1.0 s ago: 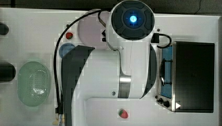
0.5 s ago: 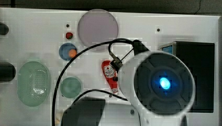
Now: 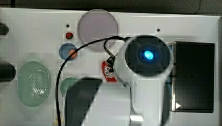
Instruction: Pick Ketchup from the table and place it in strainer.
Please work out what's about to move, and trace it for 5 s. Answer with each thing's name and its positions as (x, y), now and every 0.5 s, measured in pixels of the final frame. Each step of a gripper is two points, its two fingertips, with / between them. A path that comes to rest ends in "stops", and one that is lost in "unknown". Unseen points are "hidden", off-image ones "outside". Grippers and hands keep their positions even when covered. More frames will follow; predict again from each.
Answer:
red ketchup bottle: (110, 76) (110, 76) (110, 76) (110, 76) (110, 76) hidden hidden hidden (55, 80) (35, 81) hidden
gripper: (133, 84)/(115, 68) (126, 81)/(109, 75) (121, 72)/(105, 72) (118, 75)/(103, 75) (118, 75)/(105, 77) (116, 74)/(106, 75) (118, 73)/(107, 75) (97, 61)/(82, 64) (54, 77)/(40, 78) (36, 83)/(23, 83) (42, 85)/(26, 83)

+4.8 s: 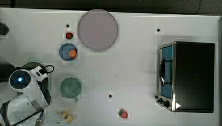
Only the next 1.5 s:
gripper: (41, 85)/(25, 84) (41, 84)/(24, 80) (35, 86)/(12, 79) (74, 74)/(53, 60)

